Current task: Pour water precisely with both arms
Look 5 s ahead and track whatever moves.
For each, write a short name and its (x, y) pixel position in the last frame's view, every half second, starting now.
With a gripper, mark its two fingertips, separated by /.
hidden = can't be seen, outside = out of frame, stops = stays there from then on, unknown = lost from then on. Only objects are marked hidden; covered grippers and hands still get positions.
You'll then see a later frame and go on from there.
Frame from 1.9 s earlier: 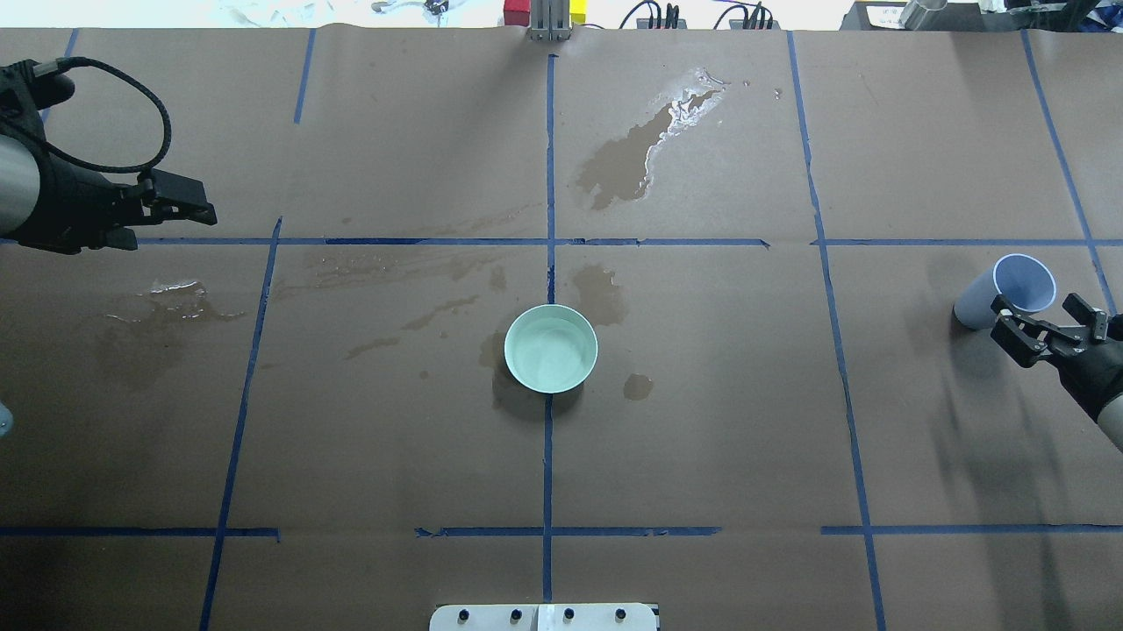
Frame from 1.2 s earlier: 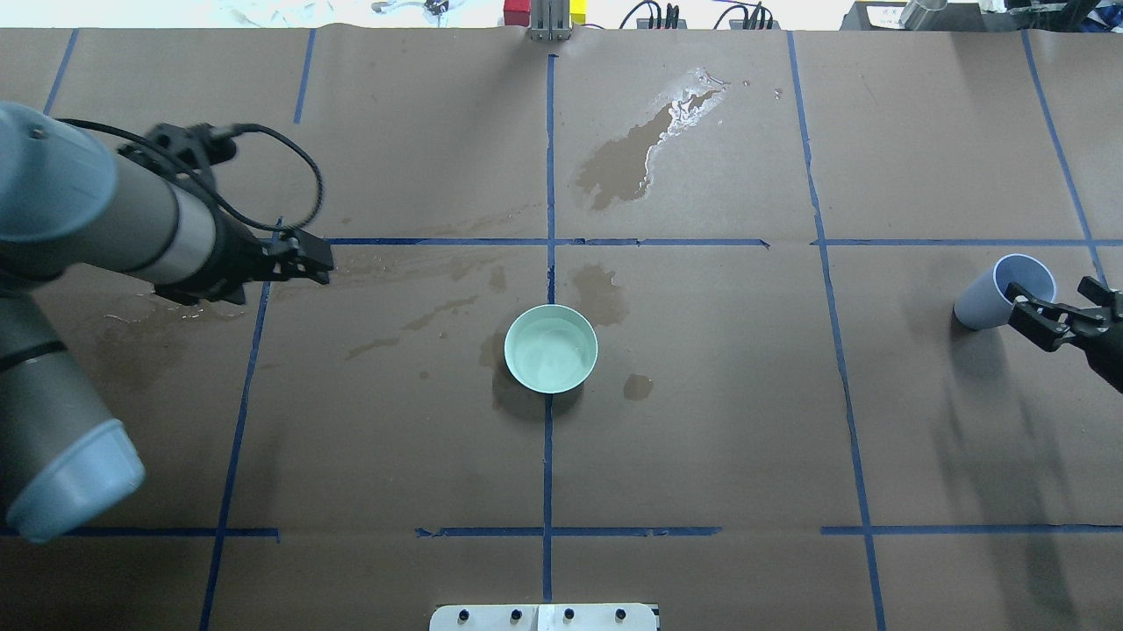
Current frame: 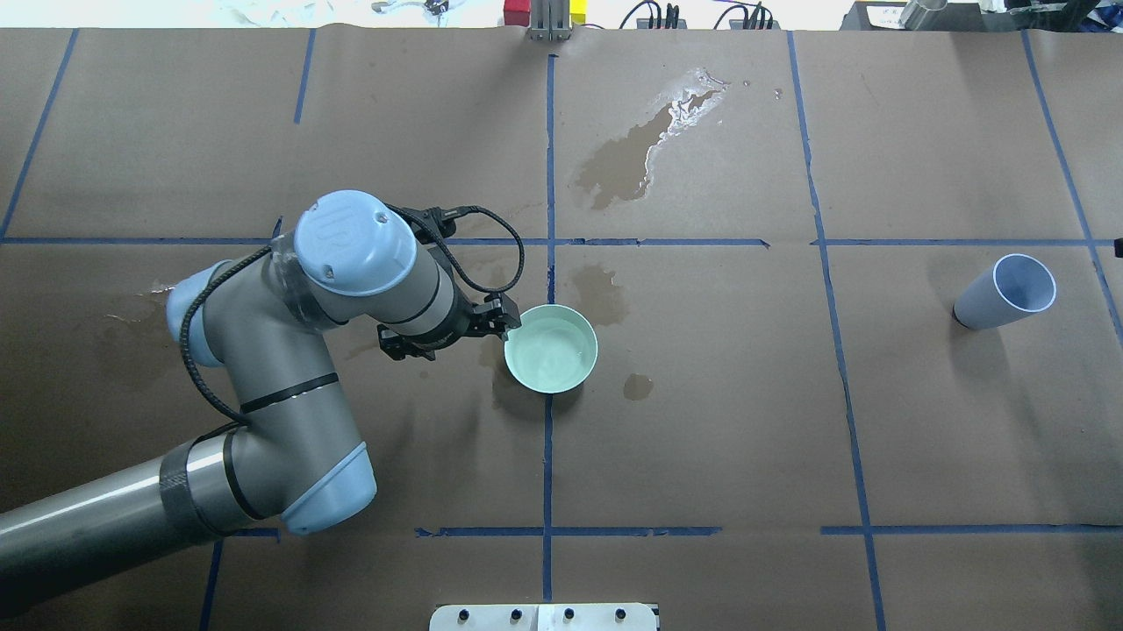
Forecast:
mint green bowl: (551, 349) (551, 349) (551, 349) (551, 349) (508, 335) (459, 319) (350, 305) (227, 302) (154, 310) (124, 327) (94, 344)
robot's left gripper: (432, 349)/(498, 332) (451, 358)/(514, 341) (481, 360)/(530, 345) (509, 363)/(515, 361) (498, 350)/(500, 349) (423, 326)/(425, 326) (309, 309)/(311, 309) (188, 304)/(190, 303) (108, 309)/(110, 310) (73, 329)/(75, 329) (56, 345)/(57, 345)
robot's right gripper: (1118, 249)/outside outside outside outside outside stops

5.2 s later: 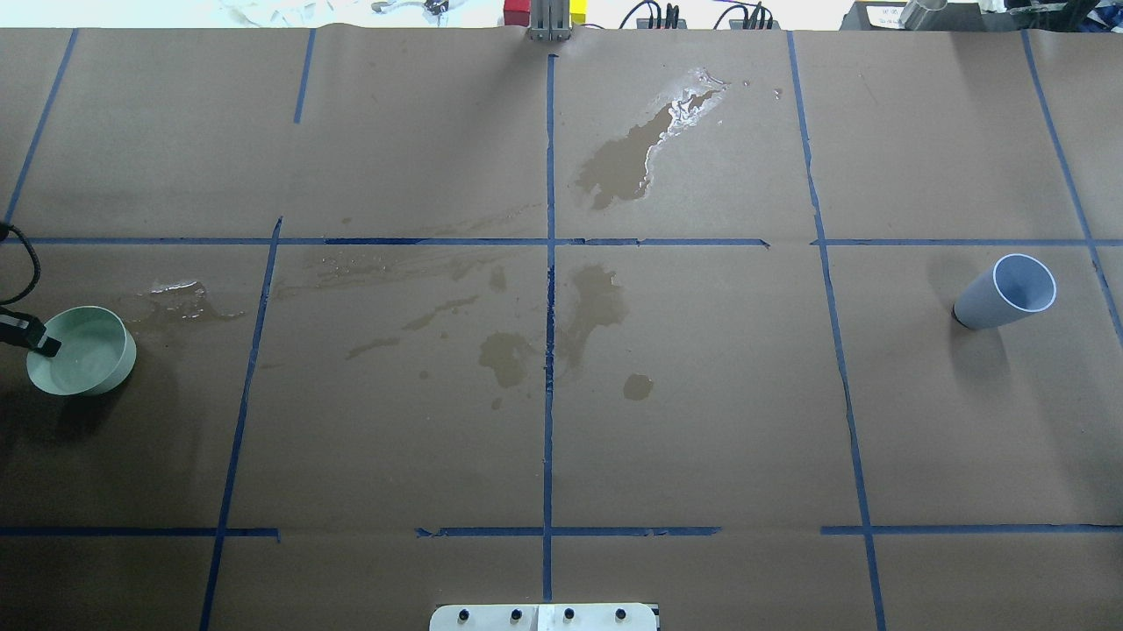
robot's left gripper: (52, 348)/(54, 348) (29, 339)/(50, 342) outside outside outside outside outside outside outside outside outside

